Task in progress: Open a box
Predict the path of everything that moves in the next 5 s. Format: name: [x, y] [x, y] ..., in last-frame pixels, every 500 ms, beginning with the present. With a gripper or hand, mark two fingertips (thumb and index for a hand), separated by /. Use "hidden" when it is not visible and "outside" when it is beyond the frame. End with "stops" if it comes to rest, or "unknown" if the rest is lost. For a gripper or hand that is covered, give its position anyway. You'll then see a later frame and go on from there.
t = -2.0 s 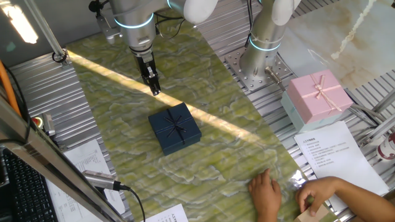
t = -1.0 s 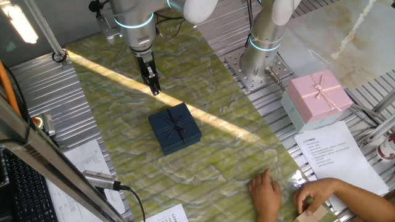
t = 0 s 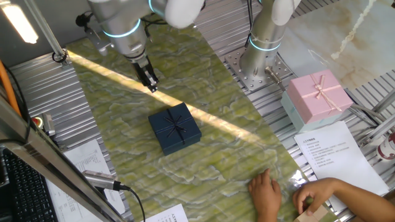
human hand on the left: [273, 180]/[268, 168] [248, 171]/[240, 162] [222, 162]/[212, 156] [194, 126]/[177, 123] [157, 71]/[128, 71] [157, 69]/[132, 71] [168, 70]/[143, 70] [171, 78]/[147, 78] [176, 79]/[152, 79] [179, 81]/[155, 82] [179, 82]/[155, 84]
human hand on the right: [309, 214]/[300, 213] [308, 214]/[299, 213] [307, 214]/[298, 213] [306, 213]/[296, 212] [305, 210]/[292, 209] stops
gripper: [154, 91]/[150, 85] [157, 100]/[157, 100] [162, 107]/[162, 107] [161, 108]/[161, 108] [161, 107]/[161, 107] [162, 110]/[162, 110] [168, 116]/[165, 113] [170, 121]/[166, 117] [172, 123]/[169, 119] stops

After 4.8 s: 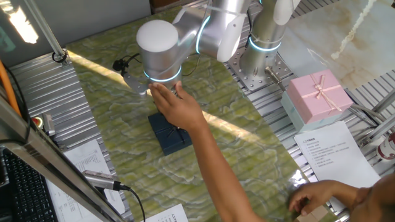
human hand on the left: [179, 82]/[155, 83] [178, 83]/[155, 84] [178, 82]/[155, 84] [180, 81]/[156, 82] [184, 80]/[160, 82] [186, 80]/[162, 81] [184, 80]/[159, 80] [177, 84]/[152, 86] [179, 84]/[154, 86] [180, 86]/[155, 88] [177, 125]/[160, 126]
gripper: [175, 126]/[168, 120] [174, 125]/[164, 117] [181, 131]/[170, 121] [180, 127]/[172, 120] [180, 127]/[173, 120] [179, 125]/[176, 121] [175, 121]/[175, 121] [174, 121]/[174, 121] [180, 121]/[180, 121] [180, 121]/[180, 121] [181, 117]/[181, 117]

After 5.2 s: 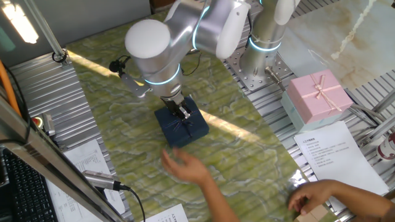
dark blue box lid with bow: [181, 121] [180, 120] [179, 117] [177, 116] [177, 116] [176, 117] [175, 119] [178, 115] [179, 113] [180, 111] [179, 108]
human hand on the left: [175, 150]/[164, 150] [197, 150]/[169, 159] [198, 142]/[164, 148] [189, 147]/[164, 145] [187, 146]/[166, 144] [186, 146]/[166, 145] [186, 147]/[166, 147] stops
human hand on the right: [302, 213]/[289, 208] [303, 211]/[289, 207] [269, 183]/[258, 172] [216, 146]/[211, 123] [213, 145]/[207, 123] [210, 147]/[205, 126] [209, 148]/[204, 128] stops
gripper: [181, 115]/[181, 115] [179, 112]/[179, 112] [177, 112]/[177, 112] [175, 109]/[175, 109] [175, 109]/[175, 109] [175, 110]/[175, 110] [174, 112]/[174, 112] [177, 107]/[177, 107] [178, 106]/[178, 106] [179, 105]/[179, 105] [177, 99]/[177, 99]

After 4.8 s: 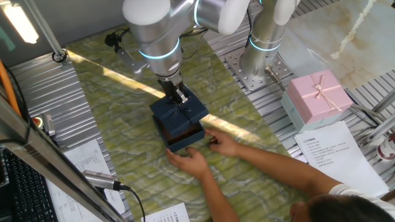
dark blue box lid with bow: [179, 110] [179, 105] [173, 93] [165, 83] [159, 83] [156, 86] [156, 88] [156, 90] [157, 93] [159, 96] [160, 97]
human hand on the left: [188, 148]/[167, 149] [188, 148]/[167, 149] [187, 148]/[168, 148] [187, 149]/[168, 148] [187, 148]/[168, 147] [187, 148]/[168, 147] [187, 148]/[167, 147] [186, 149]/[167, 148] [215, 158]/[201, 156] [263, 173]/[258, 169] [266, 177]/[264, 173]
human hand on the right: [211, 147]/[206, 129] [211, 147]/[206, 129] [211, 146]/[206, 129] [211, 146]/[206, 129] [210, 146]/[206, 129] [210, 146]/[206, 129] [211, 145]/[207, 129] [240, 151]/[233, 136] [266, 160]/[257, 149] [277, 169]/[270, 163] [275, 171]/[271, 167]
gripper: [178, 102]/[178, 102] [177, 98]/[177, 98] [171, 83]/[171, 83] [161, 73]/[161, 73] [155, 75]/[155, 75] [153, 78]/[153, 78] [153, 79]/[153, 79] [152, 82]/[152, 82] [153, 82]/[152, 82] [154, 82]/[147, 78] [149, 79]/[149, 79]

